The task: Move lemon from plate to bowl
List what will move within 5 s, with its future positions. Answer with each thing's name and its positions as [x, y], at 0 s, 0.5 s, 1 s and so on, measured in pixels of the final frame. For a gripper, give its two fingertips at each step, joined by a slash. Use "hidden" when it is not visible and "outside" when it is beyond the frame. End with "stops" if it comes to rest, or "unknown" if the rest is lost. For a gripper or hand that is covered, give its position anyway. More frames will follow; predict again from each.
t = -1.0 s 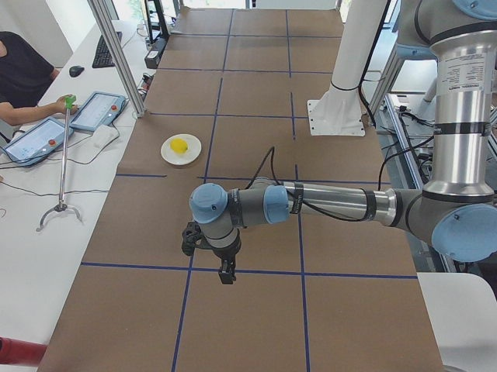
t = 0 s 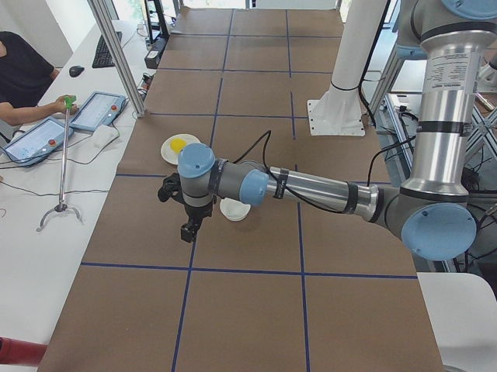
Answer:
yellow lemon: [179, 146] [179, 146] [179, 146] [179, 146] [179, 146] [179, 146] [179, 146] [177, 144] [172, 140] [186, 151] [206, 168]
black robot gripper: [186, 242]/[190, 236] [185, 202]/[184, 197] [183, 162]/[178, 158] [179, 155]/[174, 152] [175, 148]/[171, 145] [176, 150]/[172, 147] [177, 153]/[173, 149] [175, 152]/[171, 148] [169, 148]/[166, 143] [183, 159]/[181, 154] [206, 178]/[206, 171]

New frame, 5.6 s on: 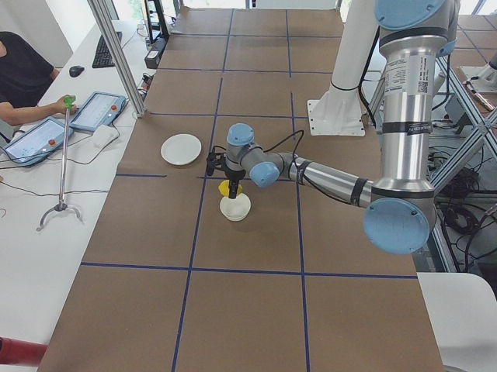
yellow lemon: [230, 188] [233, 199] [236, 207] [238, 208] [237, 208] [236, 208] hidden hidden hidden hidden hidden
black robot gripper: [232, 198]/[234, 191] [239, 206]/[239, 198] [241, 209]/[242, 202] [233, 202]/[234, 197] [209, 200]/[212, 195] [199, 213]/[203, 209] [207, 248]/[211, 243] [215, 279]/[219, 273] [219, 283]/[222, 277] [222, 287]/[225, 282] [222, 287]/[224, 282]

